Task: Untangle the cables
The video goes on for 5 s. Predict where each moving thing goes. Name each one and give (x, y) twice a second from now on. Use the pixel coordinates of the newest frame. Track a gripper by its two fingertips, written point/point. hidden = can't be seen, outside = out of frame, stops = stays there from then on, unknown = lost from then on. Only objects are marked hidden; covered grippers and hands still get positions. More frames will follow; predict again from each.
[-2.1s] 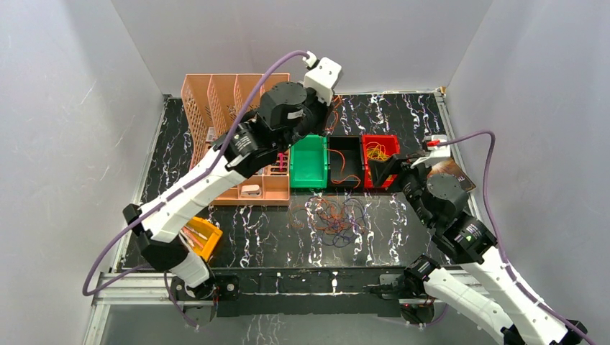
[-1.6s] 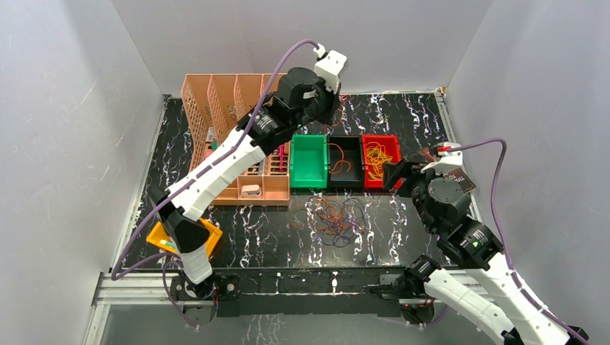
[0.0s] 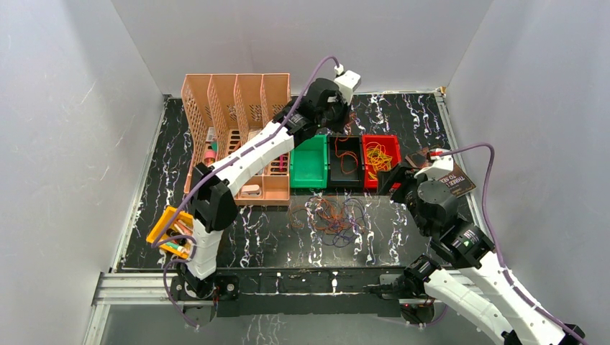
orange cable: (346, 152) (347, 158) (346, 163) (344, 164) (343, 161) hidden hidden hidden hidden hidden (343, 161)
long orange cable: (324, 215) (324, 215) (324, 215) (324, 215) (324, 215) (324, 215) (324, 215) (324, 215) (325, 213) (328, 204) (334, 192)
robot's left gripper: (349, 120)/(350, 121) (353, 141)/(354, 141) (350, 153)/(351, 153) (345, 150)/(354, 155) (321, 139)/(333, 146) (277, 164)/(292, 169) (269, 174)/(285, 177) (268, 173)/(283, 176) (270, 175)/(284, 178) (277, 177)/(293, 181) (298, 177)/(316, 185)
robot's right gripper: (378, 171)/(400, 175) (377, 174)/(399, 177) (376, 174)/(398, 178) (375, 175)/(396, 179) (356, 185)/(378, 185) (325, 210)/(340, 204) (316, 201)/(328, 194) (321, 201)/(325, 198) (324, 193)/(324, 193) (325, 186)/(325, 186) (338, 164)/(338, 164)

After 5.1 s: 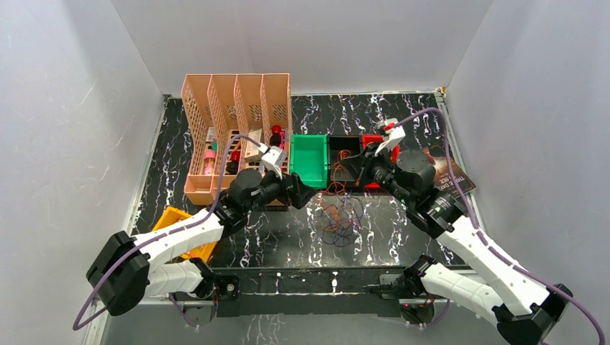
long orange cable: (335, 190) (338, 181) (341, 176) (345, 170) (353, 161) (362, 143) (383, 120) (421, 89) (392, 105) (360, 122) (347, 136)
purple cable: (340, 221) (340, 221) (340, 221) (340, 221) (340, 221) (340, 220) (339, 220) (337, 219) (330, 223) (325, 223) (324, 223)
robot's left gripper: (298, 179)/(317, 189) (319, 175)/(337, 196) (334, 170)/(352, 192) (333, 187)/(349, 204) (329, 212)/(344, 228) (330, 216)/(342, 227) (329, 216)/(342, 226) (326, 220)/(331, 224) (314, 225)/(317, 227) (305, 218)/(311, 222) (297, 217)/(309, 226)
robot's right gripper: (341, 160)/(341, 160) (345, 149)/(345, 149) (342, 146)/(342, 146) (350, 130)/(350, 130) (375, 115)/(375, 115) (404, 87)/(404, 87) (426, 58)/(426, 58) (453, 29)/(453, 29) (395, 43)/(395, 43) (354, 81)/(354, 81) (351, 89)/(351, 89)

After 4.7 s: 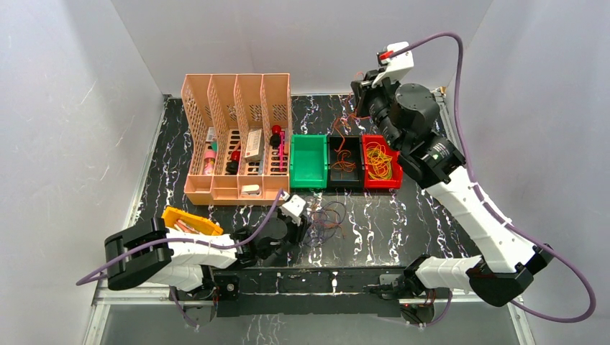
long orange cable: (349, 127) (348, 138) (351, 140) (354, 142) (352, 149) (349, 153) (347, 155) (346, 157) stops
robot's left gripper: (305, 218)/(311, 222) (297, 217)/(309, 226) (294, 212)/(310, 221) (290, 210)/(308, 218) stops
robot's right gripper: (354, 81)/(354, 81) (352, 89)/(352, 89) (358, 96)/(358, 96) (370, 100)/(370, 100) (365, 111)/(365, 111) (356, 123)/(356, 123) (338, 131)/(338, 131) (349, 137)/(349, 137) (347, 148)/(347, 148) (347, 154)/(347, 154) (345, 154)/(350, 154)

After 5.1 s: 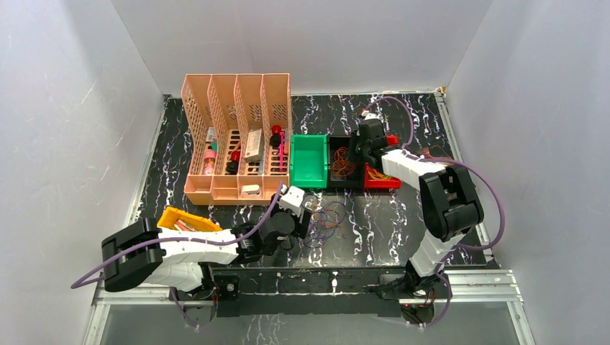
thin orange cable: (328, 221) (328, 221) (328, 221) (328, 221) (328, 221) (328, 221) (328, 221) (328, 221) (328, 219) (327, 209) (326, 206)
robot's left gripper: (291, 207)/(310, 215) (291, 206)/(310, 216) (299, 200)/(321, 210) (294, 200)/(317, 210) (301, 207)/(321, 218) (307, 205)/(324, 212) (305, 209)/(321, 216) (305, 209)/(321, 215) (299, 201)/(320, 212) (304, 190)/(323, 213) (320, 186)/(336, 210)
robot's right gripper: (346, 155)/(348, 155) (348, 144)/(357, 144) (356, 148)/(365, 148) (364, 175)/(374, 176) (363, 194)/(373, 196) (340, 211)/(346, 211) (332, 214)/(338, 213) (330, 213)/(333, 213) (332, 202)/(332, 202) (332, 192)/(332, 192) (330, 194)/(330, 194)

